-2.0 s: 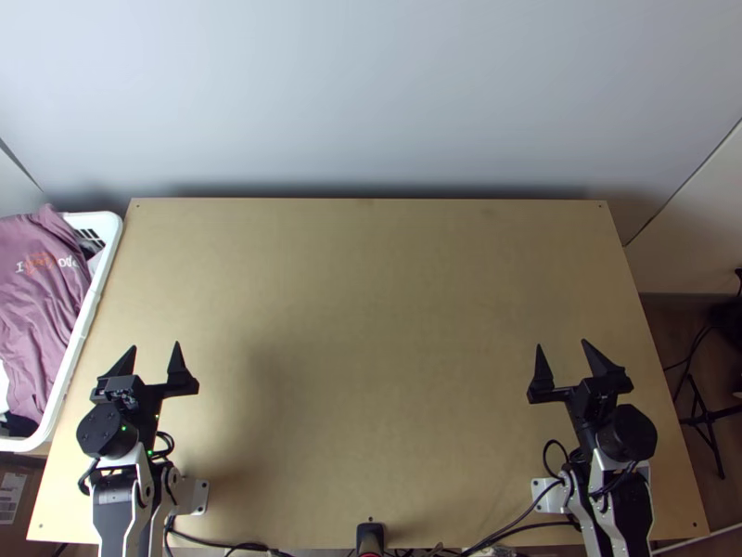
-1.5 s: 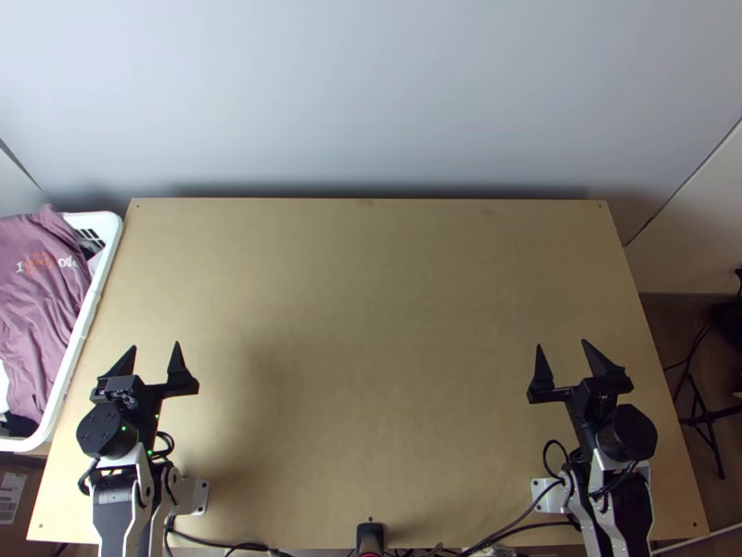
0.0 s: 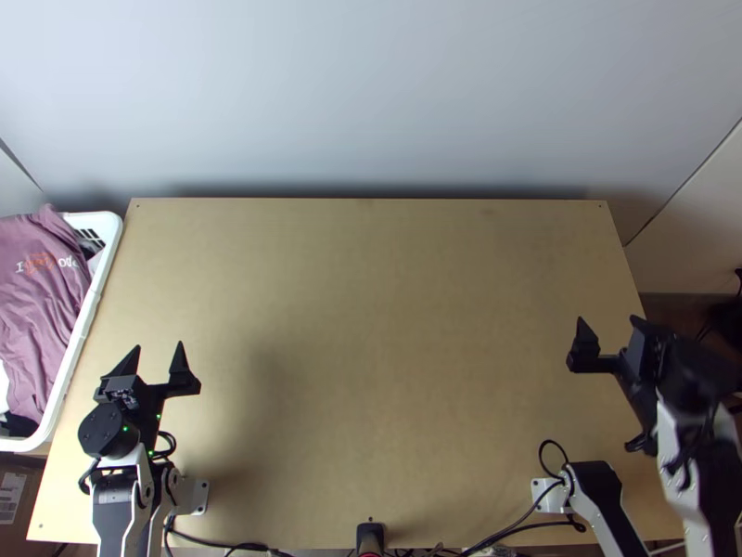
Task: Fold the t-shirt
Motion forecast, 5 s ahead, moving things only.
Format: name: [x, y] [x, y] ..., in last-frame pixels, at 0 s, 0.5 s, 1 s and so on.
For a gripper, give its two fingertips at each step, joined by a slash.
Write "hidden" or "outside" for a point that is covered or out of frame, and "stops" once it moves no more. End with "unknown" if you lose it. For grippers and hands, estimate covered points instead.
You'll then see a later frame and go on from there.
mauve t-shirt: [35, 304] [35, 304] [35, 304] [35, 304] [35, 304] [35, 304] [35, 301] [29, 280] [19, 251] [272, 258] [323, 374]
robot's left gripper: [146, 349]/[188, 346] [126, 338]/[174, 336] [41, 314]/[90, 294] outside/[3, 267] outside outside/[12, 296] [6, 323]/[7, 322] outside outside [186, 168]/[186, 168] [325, 354]/[325, 354]
robot's right gripper: [573, 317]/[630, 315] [556, 290]/[612, 291] [552, 301]/[607, 300] [559, 304]/[615, 306] [558, 311]/[614, 311] [562, 318]/[618, 319] [563, 322]/[619, 323] [562, 326]/[618, 326] [571, 329]/[627, 330] [583, 324]/[640, 330] [590, 328]/[647, 337]

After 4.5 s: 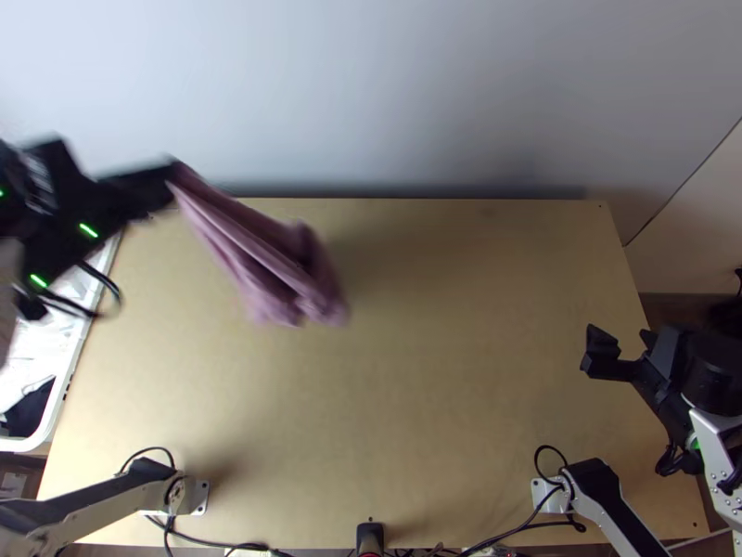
mauve t-shirt: [272, 258] [323, 374] [334, 389] [336, 392] [336, 392] [336, 392] [336, 392] [336, 392] [339, 392] [367, 370] [388, 362]
robot's left gripper: [186, 168]/[186, 168] [325, 354]/[325, 354] [301, 361]/[335, 395] [275, 296]/[315, 310] [239, 320]/[280, 330] [201, 346]/[243, 350] [184, 361]/[227, 361] [182, 366]/[224, 365] [181, 362]/[224, 361] [202, 365]/[244, 369] [252, 380]/[288, 401]
robot's right gripper: [583, 324]/[640, 330] [590, 328]/[647, 337] [575, 343]/[629, 347] [526, 332]/[573, 323] [433, 351]/[467, 327] [348, 411]/[369, 370] [295, 446]/[310, 400] [291, 428]/[298, 408] [317, 357]/[317, 357] [449, 288]/[449, 288] [511, 300]/[511, 300]

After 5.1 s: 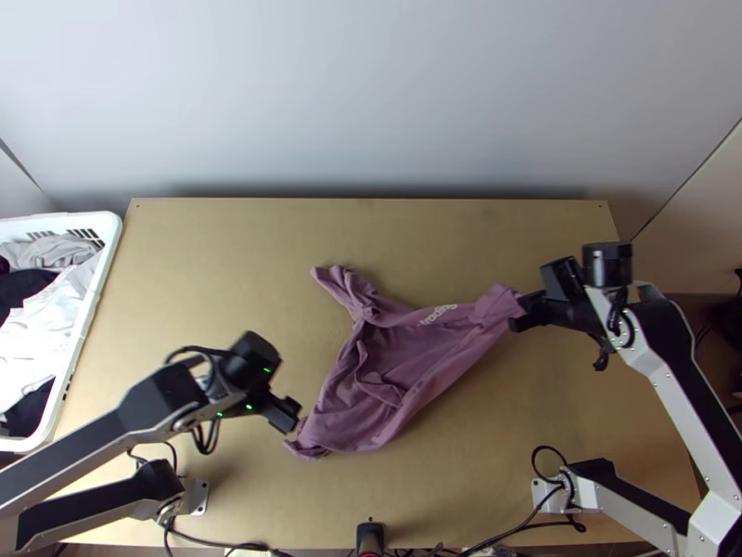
mauve t-shirt: [392, 361] [407, 357] [409, 355] [412, 353] [418, 340] [433, 279] [423, 232] [404, 266] [386, 294] [380, 299] [380, 299]
robot's left gripper: [262, 384]/[297, 408] [278, 413]/[306, 448] [283, 430]/[308, 466] [305, 444]/[306, 445] [291, 387]/[291, 387] [203, 225]/[203, 225] [55, 105]/[55, 105] [118, 190]/[118, 190] [189, 296]/[189, 296] [197, 306]/[197, 306] [207, 303]/[207, 303]
robot's right gripper: [517, 300]/[517, 300] [540, 300]/[540, 300] [539, 303]/[539, 303] [539, 304]/[539, 304] [552, 285]/[552, 285] [606, 211]/[606, 211] [676, 143]/[676, 143] [575, 161]/[575, 161] [472, 203]/[472, 203] [438, 226]/[474, 217] [399, 324]/[430, 300]

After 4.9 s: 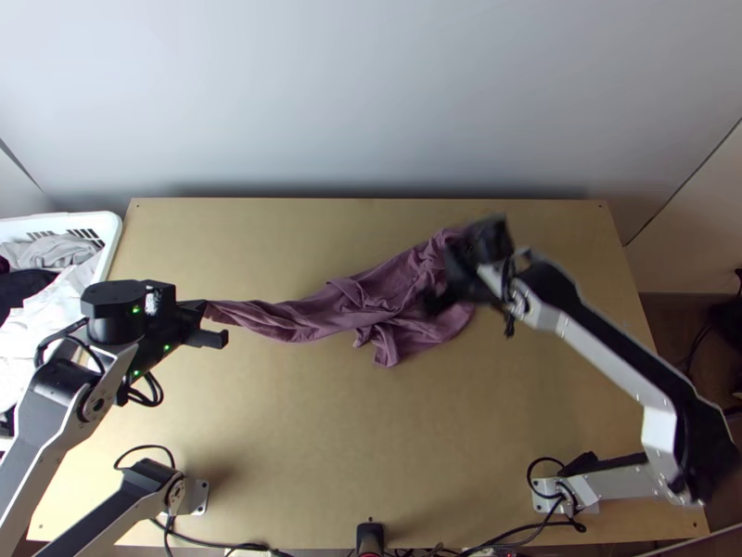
mauve t-shirt: [380, 299] [379, 298] [377, 297] [374, 288] [365, 250] [356, 212] [346, 208] [341, 279] [365, 353] [366, 361] [359, 342]
robot's left gripper: [205, 303]/[205, 303] [209, 303]/[209, 303] [208, 296]/[208, 296] [185, 270]/[185, 270] [126, 217]/[126, 217] [33, 135]/[33, 135] outside outside [5, 310]/[5, 310] [131, 250]/[131, 250] [196, 226]/[196, 226]
robot's right gripper: [407, 301]/[440, 280] [385, 373]/[409, 345] [390, 358]/[394, 353] [421, 307]/[421, 307] [506, 205]/[506, 205] [628, 120]/[628, 120] outside outside outside [574, 228]/[574, 228] [500, 208]/[500, 208]

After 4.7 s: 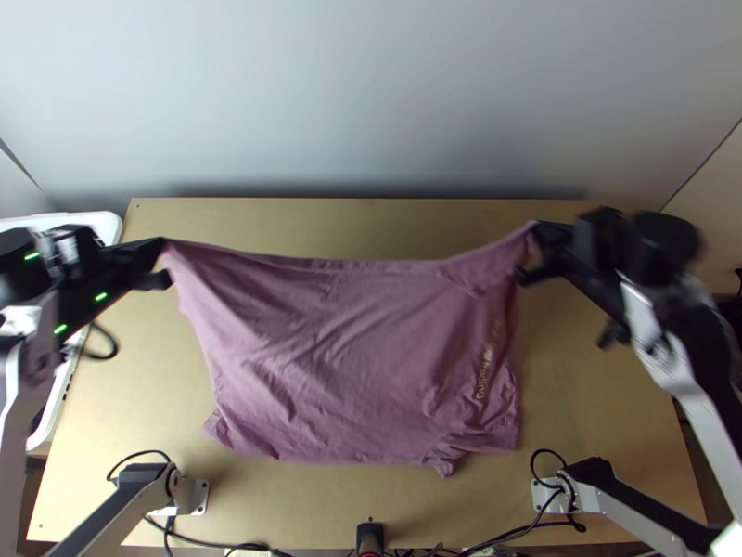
mauve t-shirt: [356, 353] [362, 335] [363, 309] [361, 305] [359, 302] [359, 307] [359, 314] [359, 319] [359, 323] stops
robot's left gripper: [167, 239]/[167, 239] [207, 221]/[207, 221] [217, 202]/[217, 202] [222, 195]/[222, 195] [222, 210]/[222, 210] [219, 229]/[219, 229] [218, 249]/[218, 249] [215, 270]/[215, 270] [213, 292]/[213, 292] [213, 307]/[213, 307] [214, 312]/[214, 312]
robot's right gripper: [527, 221]/[527, 221] [490, 200]/[490, 200] [477, 182]/[477, 182] [472, 181]/[472, 181] [472, 200]/[472, 200] [476, 228]/[476, 228] [480, 254]/[480, 254] [484, 271]/[484, 271] [488, 294]/[488, 294] [492, 310]/[492, 310] [488, 323]/[496, 320]

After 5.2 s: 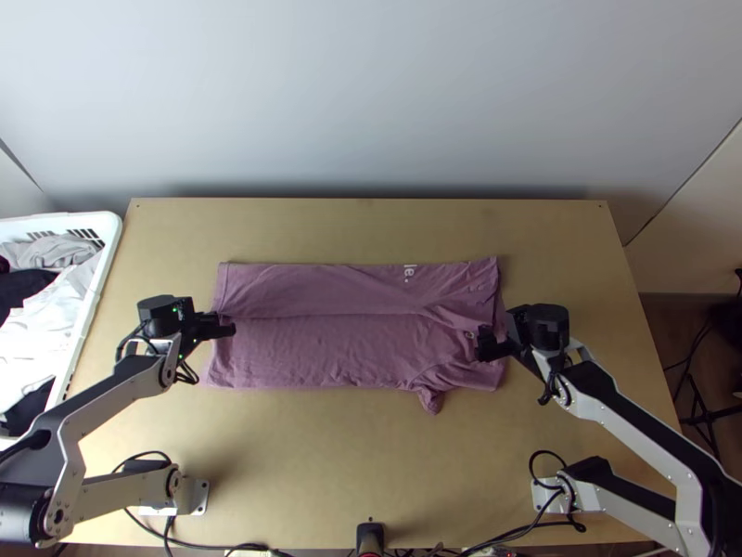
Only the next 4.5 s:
mauve t-shirt: [359, 326] [359, 326] [359, 326] [359, 326] [359, 326] [360, 325] [361, 323] [362, 316] [362, 309] [363, 303]
robot's left gripper: [203, 314]/[217, 313] [175, 342]/[208, 340] [177, 372]/[209, 372] [198, 378]/[211, 379] [212, 370]/[212, 370] [211, 367]/[211, 367] [208, 359]/[208, 359] [202, 337]/[202, 337] [201, 317]/[201, 317] [202, 304]/[202, 304]
robot's right gripper: [477, 328]/[510, 316] [482, 322]/[522, 308] [474, 339]/[512, 320] [471, 346]/[509, 326] [449, 415]/[474, 382] [429, 436]/[448, 401] [424, 398]/[426, 396] [435, 361]/[435, 361] [438, 325]/[438, 325] [433, 294]/[433, 294]

